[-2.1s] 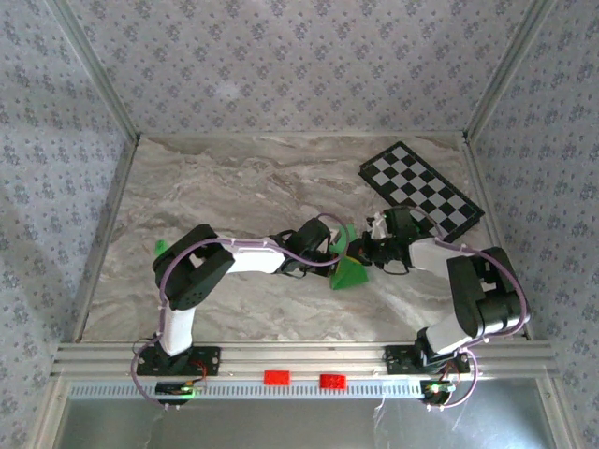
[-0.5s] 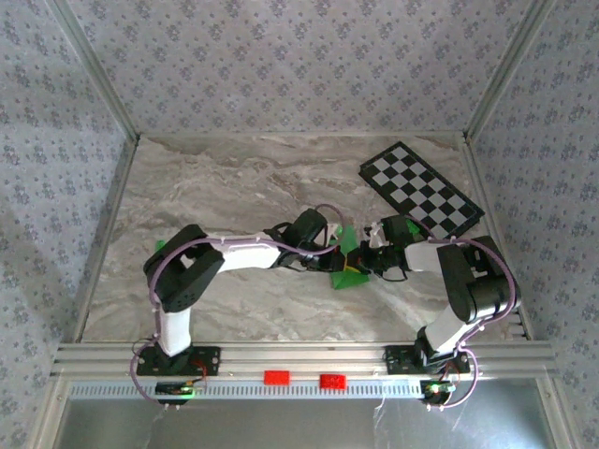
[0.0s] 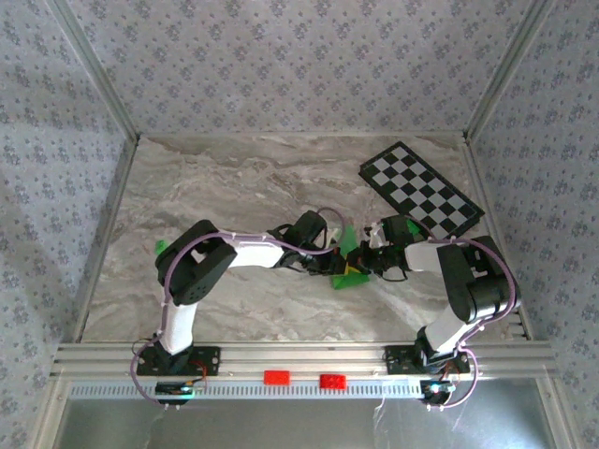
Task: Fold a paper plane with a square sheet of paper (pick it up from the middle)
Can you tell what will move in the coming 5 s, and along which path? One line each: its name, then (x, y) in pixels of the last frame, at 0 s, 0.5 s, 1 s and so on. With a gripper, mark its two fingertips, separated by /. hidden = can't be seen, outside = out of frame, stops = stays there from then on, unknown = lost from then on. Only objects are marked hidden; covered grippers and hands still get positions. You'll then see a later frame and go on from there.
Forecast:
robot's left gripper: (347, 271)/(347, 271) (348, 273)/(348, 273) (345, 276)/(345, 276) (345, 279)/(345, 279) (346, 283)/(346, 283) (346, 286)/(346, 286) (347, 286)/(347, 286) (346, 288)/(346, 288) (346, 289)/(346, 289) (349, 276)/(349, 276) (347, 283)/(347, 283)

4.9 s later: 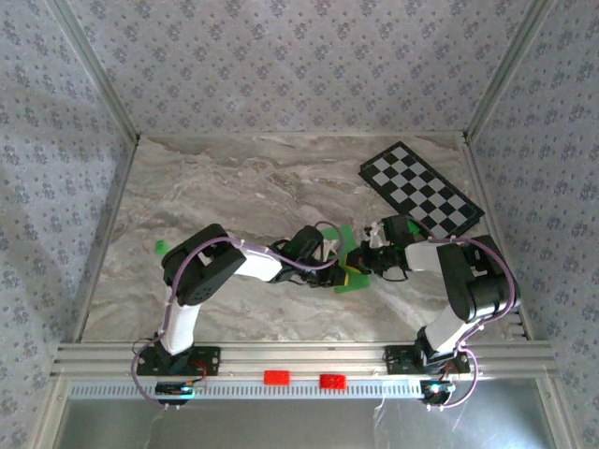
robot's left gripper: (347, 283)/(347, 283) (347, 284)/(347, 284) (348, 285)/(348, 285) (348, 286)/(348, 286) (348, 286)/(348, 286) (349, 286)/(349, 286) (345, 293)/(345, 293) (348, 280)/(348, 280) (344, 261)/(344, 261) (340, 267)/(340, 267) (340, 269)/(340, 269)
robot's right gripper: (345, 265)/(345, 265) (345, 265)/(345, 265) (350, 264)/(350, 264) (361, 248)/(361, 248) (351, 266)/(351, 266) (351, 267)/(351, 267) (351, 267)/(351, 267) (350, 266)/(350, 266) (359, 253)/(362, 255) (363, 273)/(370, 278) (356, 277)/(365, 283)

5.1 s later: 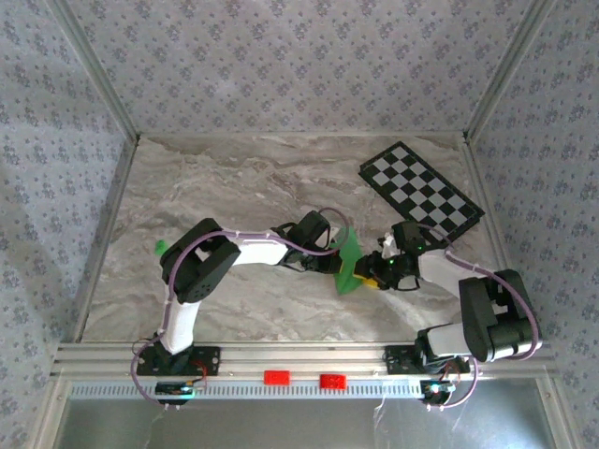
green paper sheet: (347, 260) (349, 261) (350, 261) (350, 258) (348, 247) (345, 245) (321, 255) (309, 258) stops
robot's left gripper: (340, 269)/(340, 269) (340, 269)/(340, 269) (340, 268)/(340, 268) (341, 268)/(341, 268) (317, 246)/(320, 246) (246, 234)/(252, 232) (212, 246)/(220, 241) (227, 253)/(236, 248) (260, 255)/(269, 252) (268, 258)/(278, 254) (287, 260)/(297, 255)
robot's right gripper: (354, 274)/(363, 281) (350, 255)/(359, 264) (352, 257)/(356, 260) (353, 259)/(353, 259) (354, 245)/(354, 245) (367, 244)/(367, 244) (307, 265)/(311, 262) (312, 245)/(321, 245) (323, 269)/(323, 269) (324, 278)/(324, 278) (325, 277)/(325, 277)

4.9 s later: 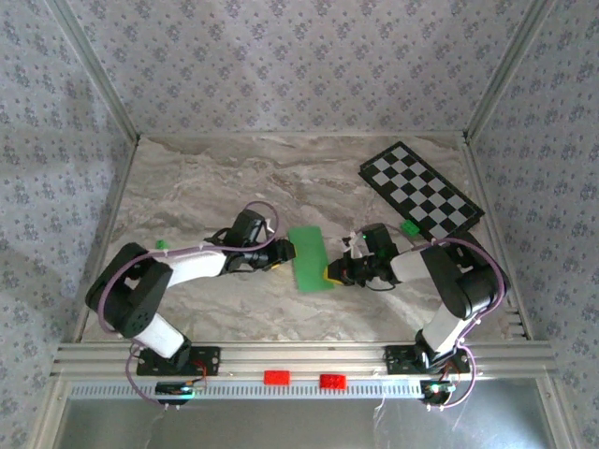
robot's left gripper: (284, 259)/(294, 254) (296, 260)/(303, 256) (302, 258)/(302, 258) (306, 254)/(306, 254) (309, 256)/(309, 256) (308, 257)/(308, 257) (308, 257)/(308, 257) (308, 257)/(308, 257) (282, 241)/(291, 236) (304, 234)/(304, 234) (309, 252)/(309, 252)
robot's right gripper: (325, 277)/(325, 277) (325, 276)/(325, 277) (323, 266)/(327, 269) (317, 293)/(329, 278) (314, 285)/(323, 272) (315, 277)/(320, 271) (316, 277)/(317, 276) (315, 277)/(315, 277) (305, 275)/(305, 275) (302, 284)/(302, 284) (304, 281)/(304, 281)

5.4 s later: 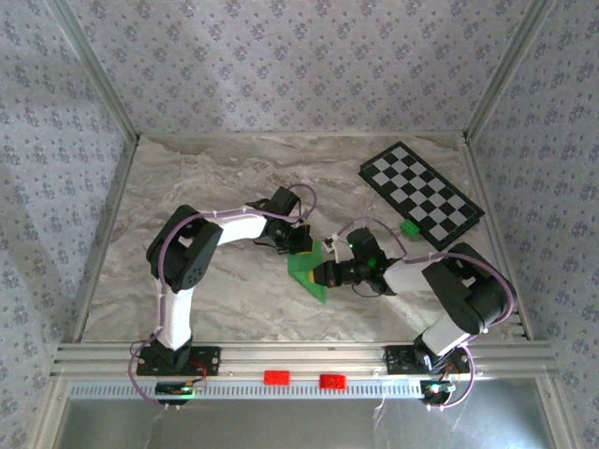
robot's left gripper: (310, 251)/(310, 251) (311, 251)/(311, 251) (314, 251)/(314, 251) (314, 251)/(314, 251) (314, 251)/(314, 251) (314, 250)/(314, 250) (309, 240)/(310, 240) (306, 263)/(306, 263) (302, 269)/(302, 269) (307, 269)/(307, 269) (304, 274)/(304, 274)

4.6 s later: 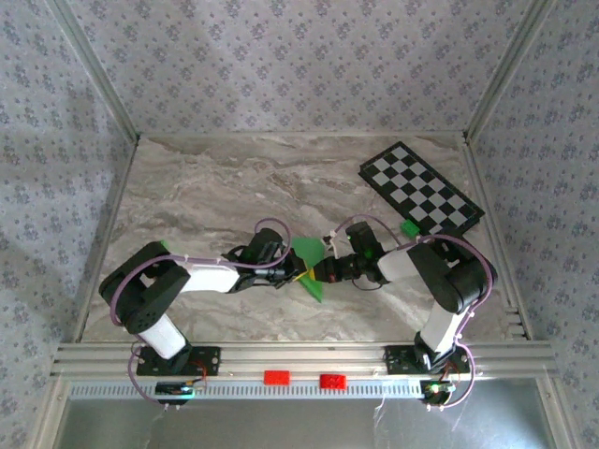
robot's right gripper: (311, 275)/(311, 275) (311, 275)/(311, 275) (311, 275)/(311, 275) (311, 275)/(311, 275) (313, 270)/(319, 270) (312, 274)/(312, 274) (309, 291)/(309, 291) (312, 295)/(312, 295) (308, 295)/(308, 295) (312, 299)/(313, 299) (318, 306)/(319, 306)

